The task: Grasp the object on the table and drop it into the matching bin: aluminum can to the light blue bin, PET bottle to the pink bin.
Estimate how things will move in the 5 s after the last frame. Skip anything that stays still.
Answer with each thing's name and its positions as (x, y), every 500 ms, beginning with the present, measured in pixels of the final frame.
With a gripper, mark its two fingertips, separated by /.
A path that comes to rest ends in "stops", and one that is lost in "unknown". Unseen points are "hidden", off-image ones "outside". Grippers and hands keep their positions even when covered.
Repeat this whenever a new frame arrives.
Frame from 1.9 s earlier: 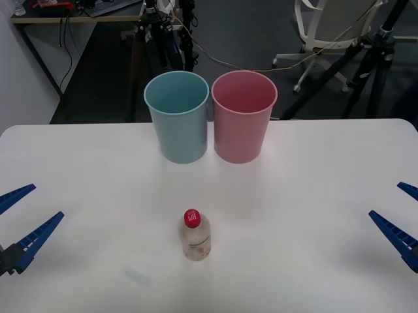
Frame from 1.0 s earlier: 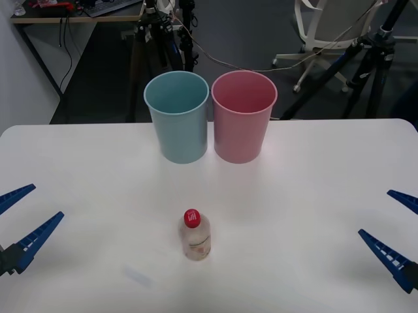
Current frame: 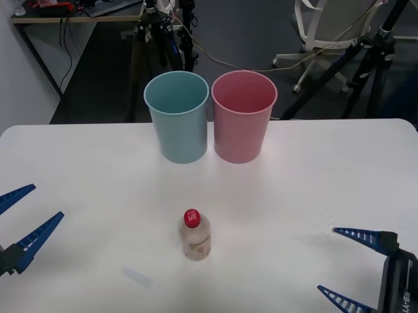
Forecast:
PET bottle with red cap: (195, 235) (195, 235) (195, 235) (195, 235) (195, 235) (195, 235) (195, 234) (197, 233) (221, 230) (265, 223) (307, 219)
robot's right gripper: (326, 286)/(340, 234) (275, 277)/(286, 226) (234, 267)/(247, 220) (207, 263)/(221, 219) (187, 261)/(204, 217) (175, 252)/(194, 211) (173, 245)/(188, 212) (183, 232)/(186, 224) (202, 230)/(206, 222) (248, 218)/(254, 211) (295, 212)/(301, 207)

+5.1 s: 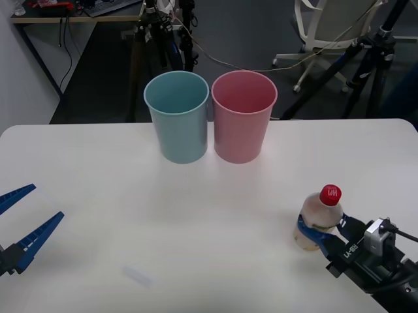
PET bottle with red cap: (318, 218) (333, 198) (358, 160) (347, 113) (327, 67) (290, 40) (267, 29) (254, 32) (251, 33) hidden hidden
robot's right gripper: (303, 211)/(309, 206) (318, 192)/(325, 187) (340, 158)/(347, 151) (337, 111)/(344, 105) (307, 68)/(313, 63) (273, 38)/(279, 34) (252, 28)/(258, 25) (242, 31)/(248, 28) (229, 36)/(256, 24) (225, 37)/(257, 24) (230, 34)/(261, 21)

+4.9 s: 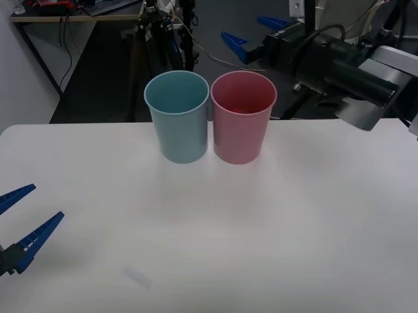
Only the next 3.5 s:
robot's right gripper: (226, 36)/(258, 22) (246, 41)/(277, 26) (272, 47)/(304, 30) (312, 63)/(348, 42) (329, 87)/(361, 72) (333, 127)/(360, 111) (336, 176)/(364, 156) (331, 198)/(361, 178)

